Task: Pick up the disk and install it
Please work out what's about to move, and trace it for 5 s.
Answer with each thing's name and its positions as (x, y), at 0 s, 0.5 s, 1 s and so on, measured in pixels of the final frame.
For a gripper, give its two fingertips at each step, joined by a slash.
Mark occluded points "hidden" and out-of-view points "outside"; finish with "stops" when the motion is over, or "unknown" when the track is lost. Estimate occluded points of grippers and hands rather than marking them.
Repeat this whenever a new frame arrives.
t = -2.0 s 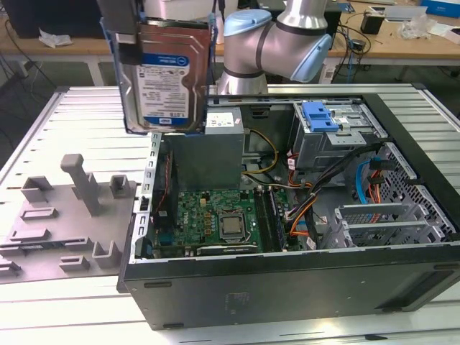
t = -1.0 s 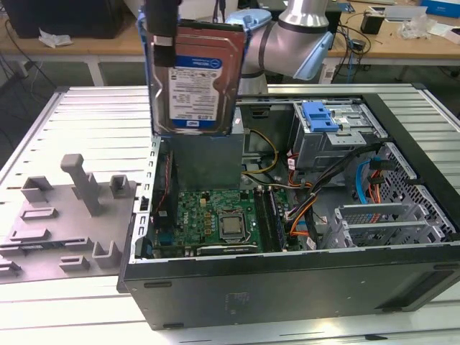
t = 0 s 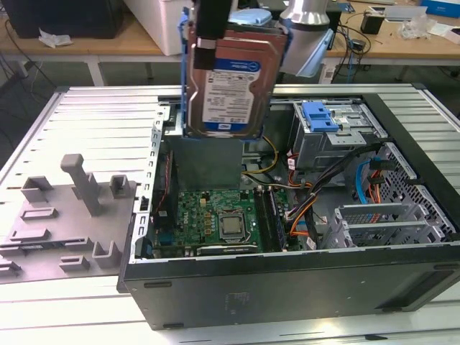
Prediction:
hard drive in blue caddy: (231, 81) (250, 84) (269, 86) (288, 88) (307, 90) (315, 91) (316, 91) (316, 91) (325, 90) (332, 90) (333, 91)
gripper: (207, 56)/(209, 68) (226, 57)/(229, 69) (246, 58)/(250, 71) (264, 59)/(269, 72) (285, 61)/(291, 74) (289, 63)/(295, 77) (289, 63)/(295, 77) (289, 63)/(295, 77) (299, 65)/(306, 78) (302, 65)/(310, 78) (303, 66)/(310, 79)

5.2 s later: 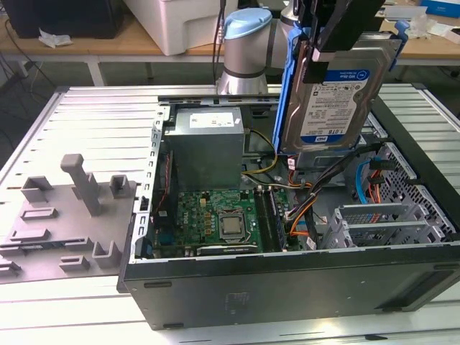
hard drive in blue caddy: (333, 92) (334, 93) (335, 95) (338, 99) (341, 103) (345, 107) (350, 108) (355, 108) (367, 109) (379, 110) (392, 111)
gripper: (303, 67)/(311, 80) (303, 67)/(311, 80) (305, 70)/(312, 83) (307, 75)/(315, 88) (309, 77)/(317, 91) (312, 81)/(321, 95) (315, 81)/(323, 96) (323, 81)/(331, 96) (334, 81)/(343, 96) (347, 82)/(357, 97) (361, 83)/(372, 98)

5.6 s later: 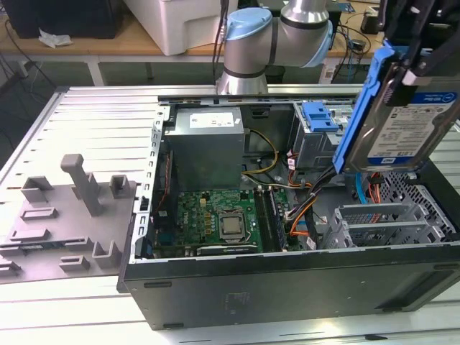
hard drive in blue caddy: (408, 113) (412, 118) (417, 122) (421, 127) (426, 132) (426, 136) (425, 138) (424, 140) (422, 142) (421, 145) (419, 148)
gripper: (382, 85)/(394, 100) (393, 89)/(406, 105) (401, 94)/(415, 111) (403, 99)/(417, 117) (404, 103)/(418, 120) (403, 106)/(417, 124) (402, 108)/(416, 126) (400, 111)/(414, 129) (399, 114)/(412, 132) (397, 118)/(410, 136) (396, 121)/(409, 138)

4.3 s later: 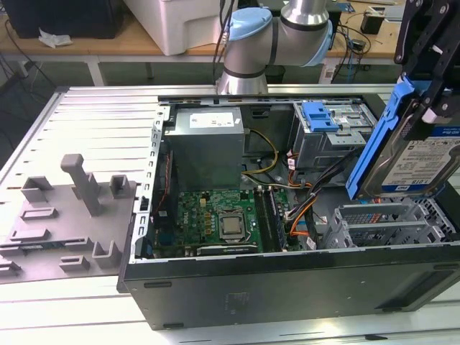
hard drive in blue caddy: (421, 144) (420, 147) (419, 149) (418, 151) (417, 153) (416, 155) (415, 157) (414, 159) (413, 161) stops
gripper: (398, 116)/(411, 133) (396, 120)/(409, 138) (396, 122)/(408, 139) (395, 124)/(408, 142) (395, 126)/(407, 144) (394, 128)/(406, 146) (393, 130)/(405, 148) (392, 132)/(404, 150) (391, 134)/(403, 152) (390, 136)/(402, 154) (390, 138)/(401, 156)

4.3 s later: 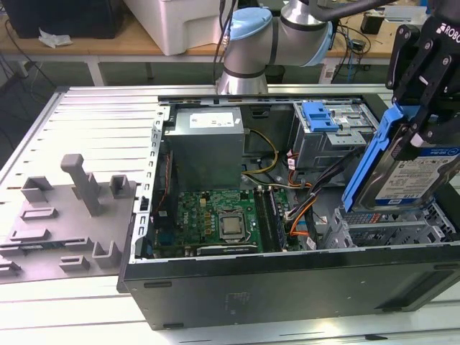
hard drive in blue caddy: (412, 162) (411, 164) (410, 165) (410, 166) (410, 167) (408, 168) stops
gripper: (391, 135)/(402, 153) (390, 137)/(401, 155) (389, 139)/(401, 156) (388, 140)/(400, 158) (388, 141)/(399, 159) (387, 142)/(399, 160) stops

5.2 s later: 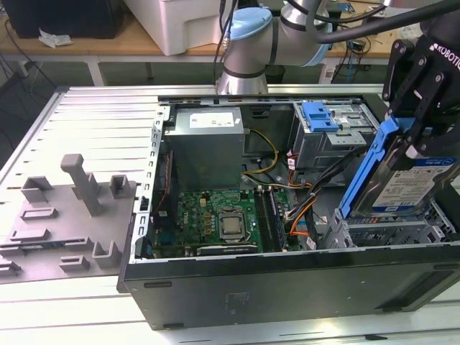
hard drive in blue caddy: (407, 172) (406, 172) (406, 173) (406, 174) (405, 175) (405, 175) (405, 177) (405, 178) (404, 180) stops
gripper: (387, 146)/(398, 164) (387, 146)/(398, 164) (386, 147)/(397, 165) (386, 148)/(397, 166) (385, 150)/(396, 168) (385, 150)/(396, 168) (385, 151)/(396, 169) (385, 153)/(396, 171) stops

